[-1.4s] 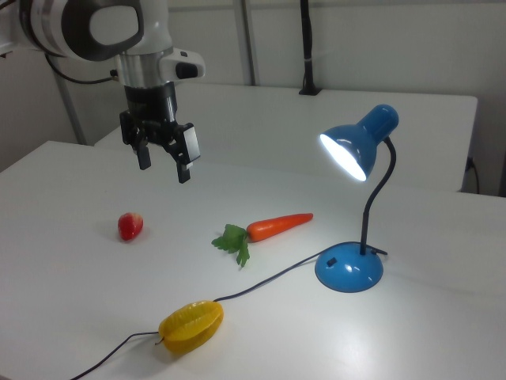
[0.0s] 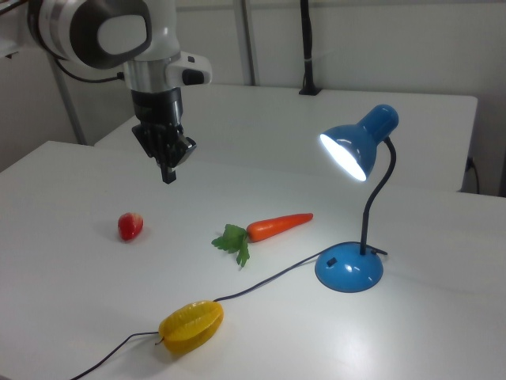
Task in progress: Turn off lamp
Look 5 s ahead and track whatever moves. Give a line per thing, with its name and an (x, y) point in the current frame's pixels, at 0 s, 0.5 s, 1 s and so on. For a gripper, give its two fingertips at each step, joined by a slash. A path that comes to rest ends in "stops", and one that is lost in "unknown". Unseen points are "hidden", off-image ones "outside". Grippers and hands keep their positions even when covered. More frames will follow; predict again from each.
gripper: (179, 182)/(178, 182) (227, 192)/(227, 192) (273, 219)/(273, 219) (310, 247)/(310, 246) (336, 252)/(335, 252) (344, 251)/(344, 251) (343, 261)/(343, 261) (340, 266)/(339, 265) (330, 279)/(330, 279) (291, 250)/(289, 248) (205, 223)/(187, 215)

